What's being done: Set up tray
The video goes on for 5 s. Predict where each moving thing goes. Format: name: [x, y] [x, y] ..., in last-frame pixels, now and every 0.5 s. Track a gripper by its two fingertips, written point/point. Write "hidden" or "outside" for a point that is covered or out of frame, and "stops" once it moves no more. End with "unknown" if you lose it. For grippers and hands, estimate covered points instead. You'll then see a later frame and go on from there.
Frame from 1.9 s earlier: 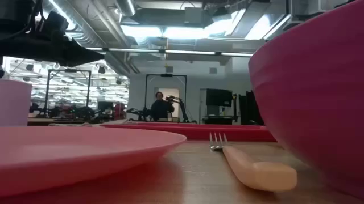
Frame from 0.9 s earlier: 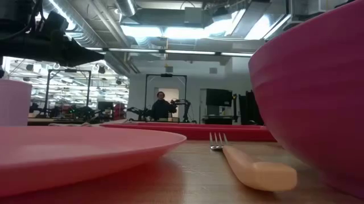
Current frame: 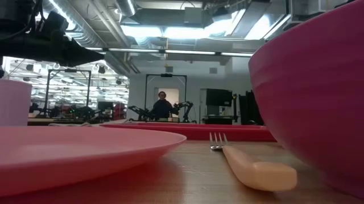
robot's left gripper: [103, 58]/[103, 58] [103, 58]/[103, 58] [103, 58]/[103, 58] [103, 58]/[103, 58] [103, 58]/[103, 58] [103, 58]/[103, 58] [103, 58]/[103, 58] [103, 57]/[103, 57] [103, 55]/[103, 55] [108, 45]/[108, 45] [113, 53]/[113, 53]
robot's right gripper: [288, 45]/[287, 46] [288, 45]/[287, 46] [288, 45]/[287, 46] [288, 45]/[287, 46] [288, 45]/[287, 46] [288, 45]/[287, 46] [288, 45]/[287, 46] [287, 50]/[286, 51] [286, 55]/[285, 55] [277, 44]/[277, 44] [264, 37]/[264, 38]

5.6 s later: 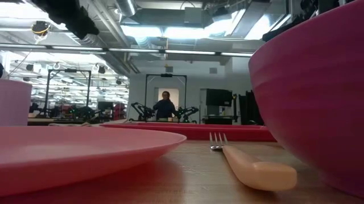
robot's left gripper: [97, 34]/[97, 34] [88, 45]/[88, 45] [69, 55]/[69, 55] [40, 60]/[40, 60] [36, 60]/[36, 59] [27, 60]/[29, 59] [20, 58]/[20, 56] outside [4, 78]/[1, 80] outside outside

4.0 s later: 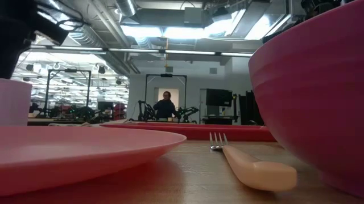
light pink mug: [2, 109] [1, 108] [0, 106] [10, 92] [35, 80] [83, 72] [133, 65] [146, 70] [157, 76] [156, 79] [155, 83]
robot's left gripper: [4, 78]/[1, 80] outside outside [4, 76]/[4, 76] [21, 73]/[21, 73] [75, 69]/[75, 69] [122, 61]/[122, 61] [141, 70]/[141, 70] [146, 71]/[146, 71] [146, 79]/[146, 79] [141, 81]/[141, 81]
robot's right gripper: [263, 40]/[262, 40] [263, 40]/[262, 40] [263, 40]/[262, 40] [263, 40]/[262, 40] [263, 40]/[262, 40] [262, 33]/[262, 34] [262, 29]/[262, 30] [262, 44]/[262, 44] [264, 34]/[264, 34] [257, 48]/[257, 48] [257, 49]/[256, 49]

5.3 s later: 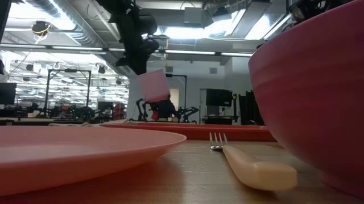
light pink mug: [154, 86] [162, 93] [163, 98] [159, 102] [158, 106] [155, 106] [154, 106] [154, 110] [154, 113] stops
robot's left gripper: [144, 80]/[144, 80] [154, 80]/[155, 80] [146, 95]/[146, 95] [146, 95]/[146, 95] [146, 101]/[146, 101] [144, 97]/[144, 97] [143, 97]/[144, 97] [144, 105]/[144, 105] [144, 105]/[146, 105] [148, 100]/[152, 99] [155, 87]/[158, 86]

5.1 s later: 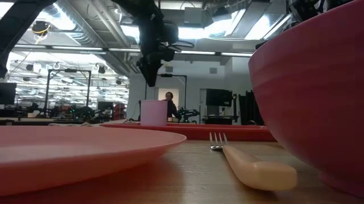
robot's left gripper: [150, 86]/[152, 86] [154, 82]/[153, 82] [154, 87]/[153, 87] [153, 95]/[152, 95] [154, 95]/[153, 97] [153, 96]/[152, 97] [157, 102]/[156, 103] [159, 100]/[159, 101] [155, 102]/[155, 102] [156, 102]/[156, 102] [161, 100]/[161, 100]

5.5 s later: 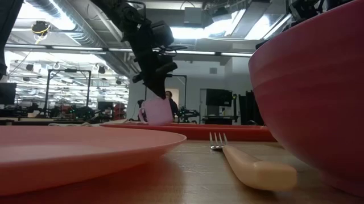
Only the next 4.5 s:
robot's left gripper: [163, 98]/[163, 98] [163, 98]/[164, 98] [164, 100]/[166, 100] [167, 104]/[170, 103] [169, 101]/[173, 100] [178, 82]/[182, 83] [166, 60]/[166, 60] [150, 59]/[150, 59] [134, 68]/[134, 68] [119, 56]/[119, 56]

